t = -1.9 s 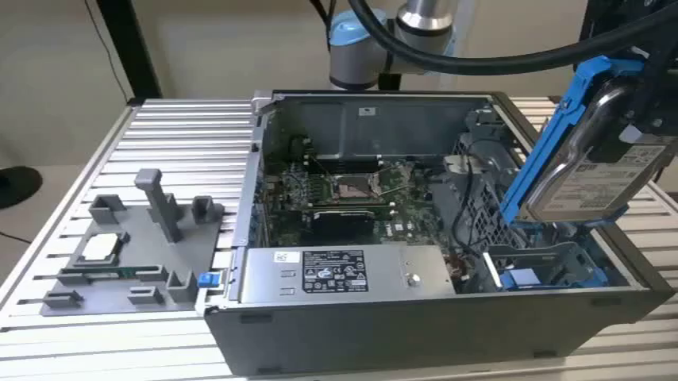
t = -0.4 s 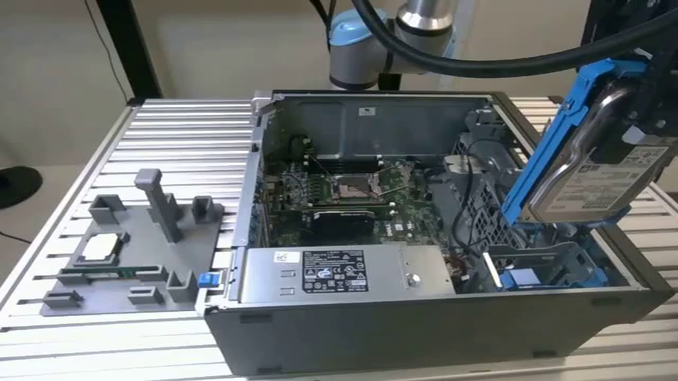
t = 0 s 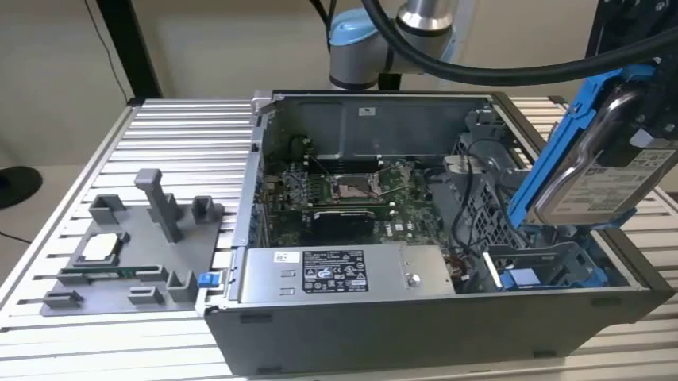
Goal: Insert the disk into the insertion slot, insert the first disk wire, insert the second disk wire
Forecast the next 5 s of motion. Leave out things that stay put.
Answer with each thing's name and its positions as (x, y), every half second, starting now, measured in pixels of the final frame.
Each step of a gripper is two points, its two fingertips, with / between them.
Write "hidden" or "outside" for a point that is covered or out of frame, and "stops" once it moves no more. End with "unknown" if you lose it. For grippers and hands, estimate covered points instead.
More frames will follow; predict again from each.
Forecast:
hard disk in blue caddy: (602, 156) (603, 165) (600, 174) (593, 183) (587, 189) (582, 195) (576, 201) (570, 206) (566, 210) (562, 215) (559, 219)
gripper: (598, 152)/(598, 152) (603, 161)/(603, 161) (602, 173)/(602, 173) (596, 181)/(596, 181) (591, 189)/(591, 189) (583, 194)/(583, 194) (576, 199)/(576, 199) (572, 204)/(572, 204) (567, 208)/(567, 208) (564, 209)/(564, 209) (562, 214)/(562, 214)

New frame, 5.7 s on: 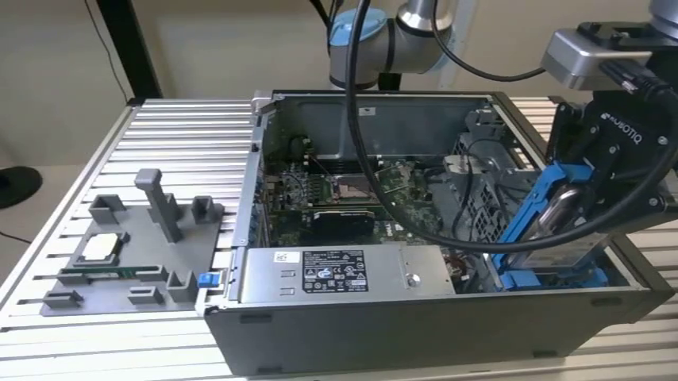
hard disk in blue caddy: (554, 225) (548, 240) (543, 253) (539, 258) (536, 263) (533, 268) (529, 273) stops
gripper: (556, 222)/(556, 222) (553, 225)/(553, 225) (539, 186)/(585, 253) (544, 177)/(593, 244) (541, 172)/(588, 236) (541, 165)/(588, 227) (541, 160)/(588, 219) (536, 160)/(583, 215) (530, 160)/(578, 214) (531, 163)/(581, 216) (532, 166)/(582, 218)

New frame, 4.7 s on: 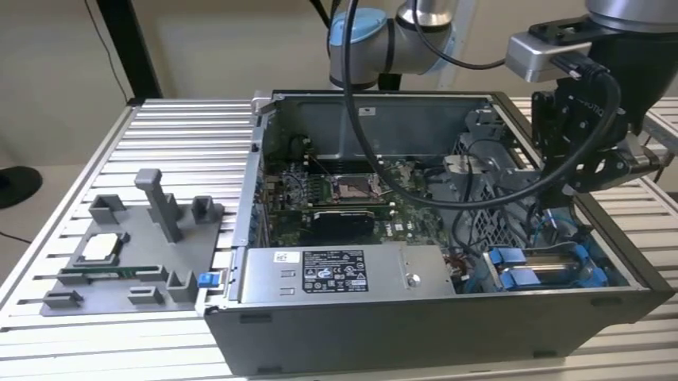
gripper: (531, 164)/(581, 216) (531, 167)/(583, 219) (527, 168)/(579, 219) (524, 167)/(574, 217) (522, 164)/(573, 213) (523, 166)/(574, 214) (523, 167)/(576, 215) (545, 199)/(545, 199) (549, 199)/(549, 199) (557, 200)/(557, 200) (566, 203)/(566, 203)

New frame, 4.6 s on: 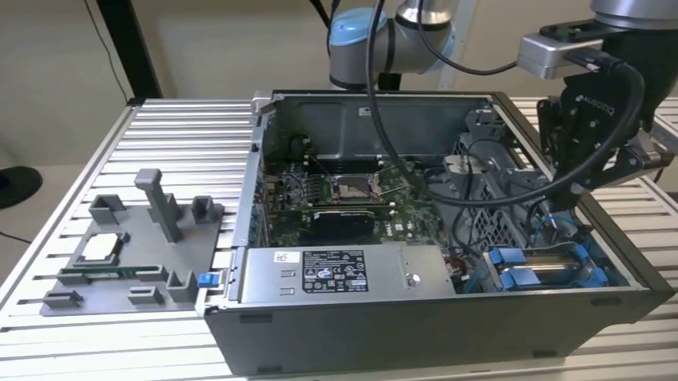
gripper: (559, 200)/(559, 200) (567, 203)/(567, 203) (574, 206)/(574, 206) (578, 210)/(578, 210) (576, 216)/(576, 216) (573, 218)/(573, 218) (569, 216)/(569, 216) (571, 218)/(571, 218) (574, 225)/(574, 225) (568, 225)/(568, 225) (562, 219)/(562, 219)

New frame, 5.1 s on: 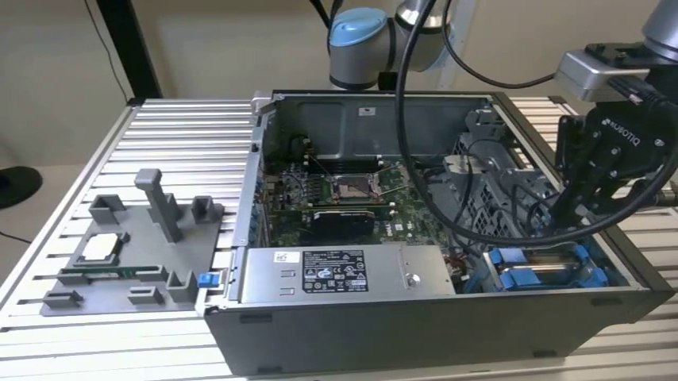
gripper: (561, 218)/(561, 218) (563, 218)/(563, 218) (569, 220)/(569, 220) (570, 222)/(570, 222) (569, 224)/(569, 224) (568, 226)/(568, 226) (567, 227)/(567, 227) (567, 230)/(567, 230) (566, 232)/(566, 232) (565, 235)/(565, 235) (564, 237)/(564, 237)

